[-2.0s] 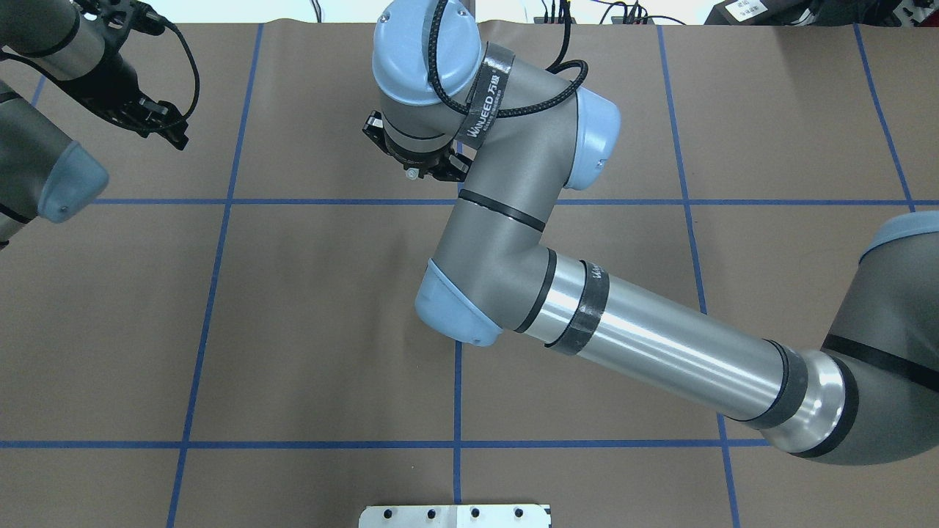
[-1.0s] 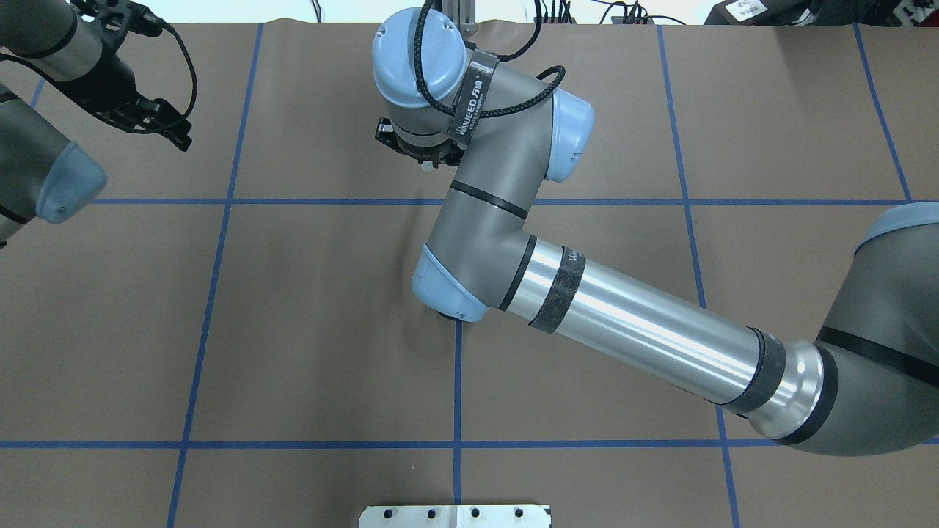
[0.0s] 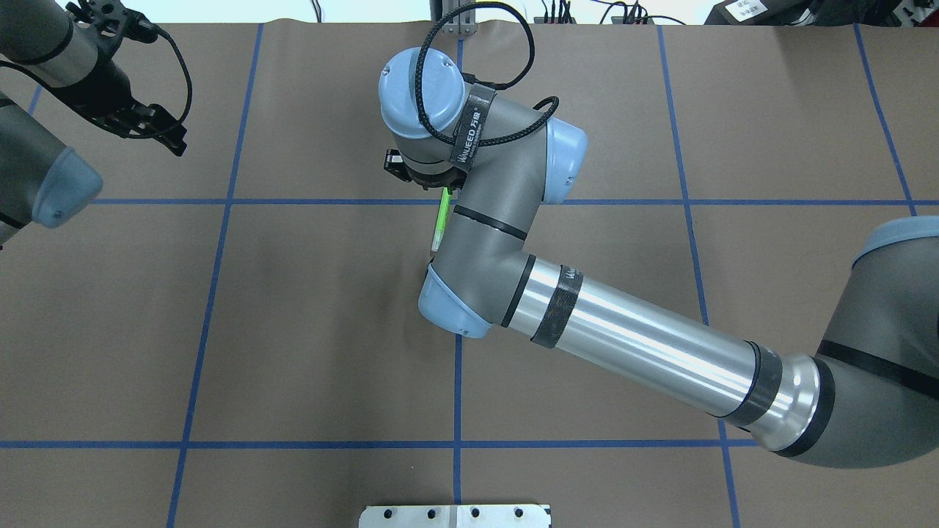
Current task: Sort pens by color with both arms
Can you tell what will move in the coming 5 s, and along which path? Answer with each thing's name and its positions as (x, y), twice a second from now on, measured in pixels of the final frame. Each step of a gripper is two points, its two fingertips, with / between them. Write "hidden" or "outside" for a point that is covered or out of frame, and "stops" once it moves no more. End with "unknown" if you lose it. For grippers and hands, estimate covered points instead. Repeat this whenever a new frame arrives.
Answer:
robot's left gripper: (130, 134)/(181, 151) (133, 132)/(184, 149) (154, 121)/(207, 134) (212, 136)/(267, 140) (309, 177)/(366, 178) (380, 200)/(438, 206) (420, 221)/(475, 230) (449, 237)/(494, 245) (456, 239)/(494, 247) (455, 233)/(489, 240) (452, 231)/(486, 238)
robot's right gripper: (428, 183)/(449, 187) (409, 168)/(458, 178) (465, 141)/(527, 147) (555, 134)/(618, 133) (614, 121)/(676, 118) (636, 120)/(697, 117) (638, 121)/(699, 117) (660, 127)/(721, 121) (671, 131)/(731, 123) stops

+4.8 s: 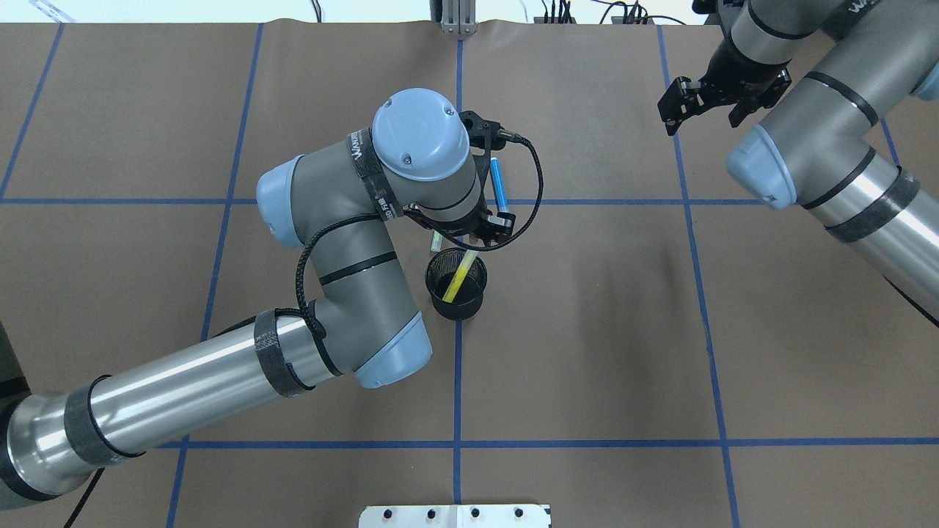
yellow pen: (461, 274) (461, 274) (461, 274) (461, 274) (461, 274) (458, 273) (456, 271) (453, 271) (455, 269) (456, 267) (448, 241)
robot's left gripper: (454, 232)/(488, 239) (450, 230)/(484, 237) (454, 242)/(488, 251) (452, 244)/(485, 253) (448, 245)/(482, 254) (446, 245)/(477, 253) (449, 244)/(473, 250) (452, 244)/(465, 247) (452, 245)/(462, 247) (454, 241)/(464, 244) (453, 204)/(464, 207)

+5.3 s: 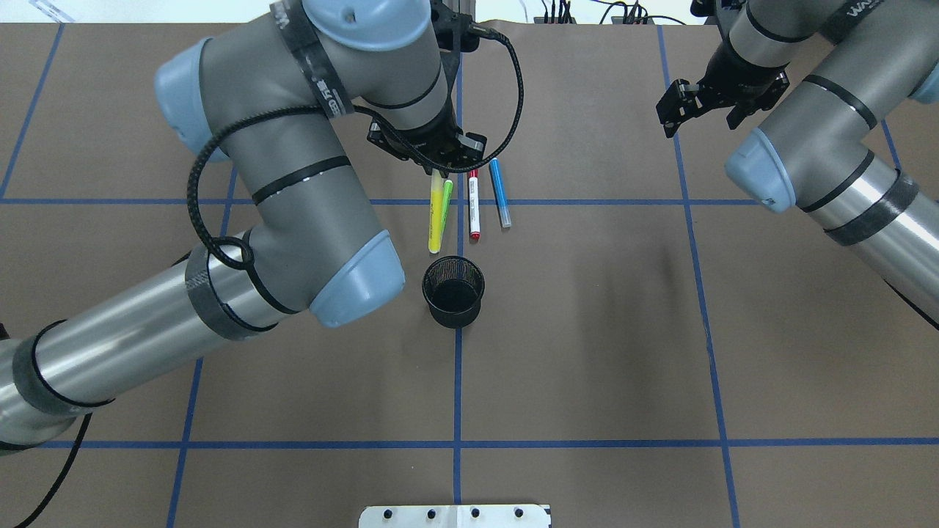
yellow pen: (436, 207) (399, 155) (389, 156) (392, 175) (398, 199) (406, 214) (407, 222) (386, 224) (364, 225) (354, 226) (349, 225)
robot's left gripper: (434, 168)/(445, 171) (396, 117)/(407, 119) (383, 114)/(393, 116) (391, 134)/(400, 135) (393, 161)/(402, 162) (403, 174)/(412, 175) (408, 184)/(418, 185) (405, 188)/(424, 190) (361, 154)/(396, 157) (193, 106)/(248, 112) (32, 82)/(82, 99)
robot's right gripper: (668, 133)/(726, 125) (668, 133)/(726, 125) (666, 134)/(724, 126) (664, 137)/(721, 128) (663, 136)/(720, 127) (662, 136)/(719, 127) (661, 137)/(719, 128) (660, 139)/(717, 130) (662, 136)/(719, 128) (710, 117)/(762, 111) (802, 96)/(850, 85)

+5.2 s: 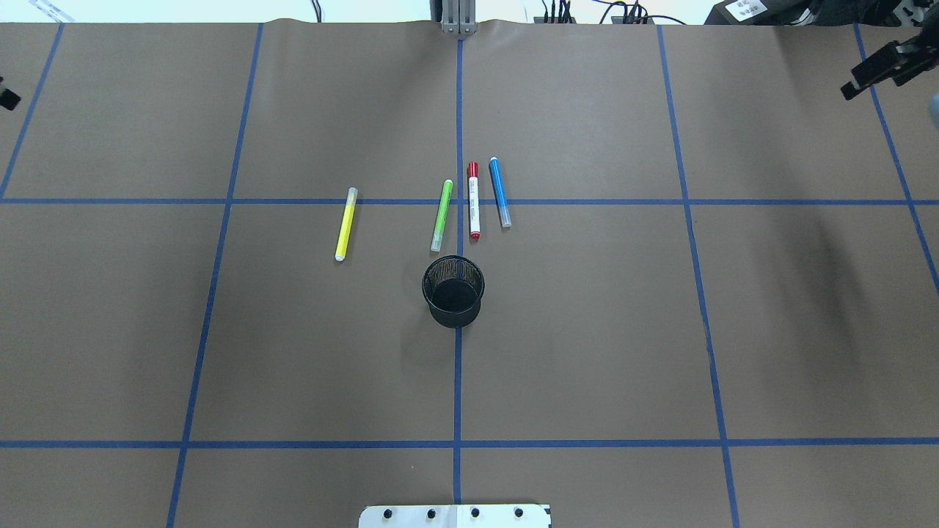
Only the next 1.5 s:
robot's left gripper: outside/(18, 105) outside outside outside
robot's right gripper: (844, 95)/(891, 83) outside outside outside

